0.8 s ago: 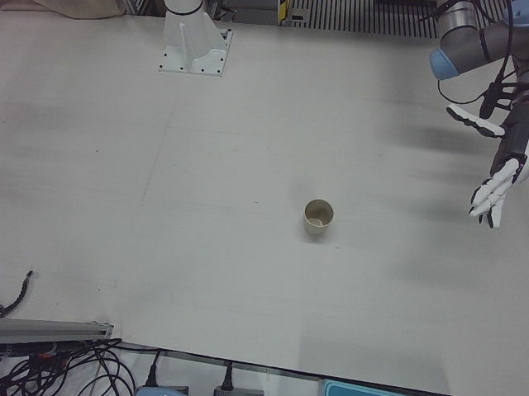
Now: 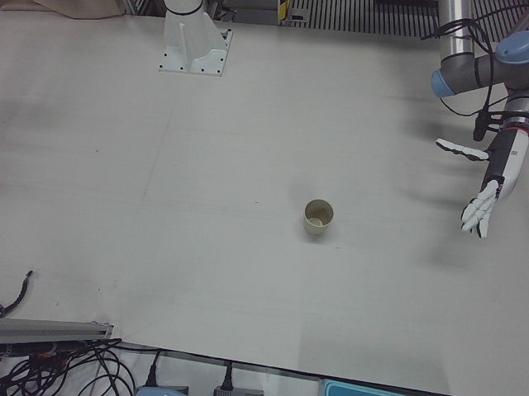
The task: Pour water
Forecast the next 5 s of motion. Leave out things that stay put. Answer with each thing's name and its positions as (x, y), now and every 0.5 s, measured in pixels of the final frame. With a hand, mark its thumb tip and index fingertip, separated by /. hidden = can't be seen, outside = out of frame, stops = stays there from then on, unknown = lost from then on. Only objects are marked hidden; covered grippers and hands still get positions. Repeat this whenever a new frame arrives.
right robot hand: (436, 141)/(463, 229) (407, 156)/(427, 238) (378, 172)/(391, 247) (356, 177)/(360, 244) (340, 182)/(343, 245) (329, 188)/(331, 242) (320, 192)/(320, 235) (311, 196)/(309, 228) (308, 204)/(311, 225) (308, 202)/(309, 223) (308, 198)/(305, 221)

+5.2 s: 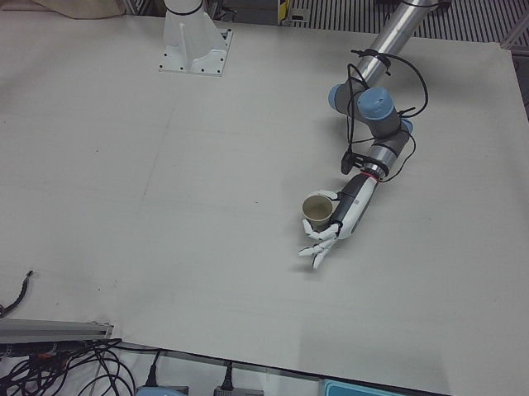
beige cup: (317, 213) (314, 211) (311, 209) (308, 207) (240, 188) (172, 169) (105, 149) (91, 145) (104, 149) (165, 168) (230, 187)
right robot hand: (308, 197)/(304, 220) (304, 196)/(301, 219) (300, 194)/(297, 217) (296, 192)/(293, 215) (232, 173)/(224, 196) (169, 154)/(154, 176) (105, 134)/(84, 157) (91, 128)/(68, 151) (102, 132)/(82, 155) (158, 152)/(146, 176) (220, 172)/(214, 195)

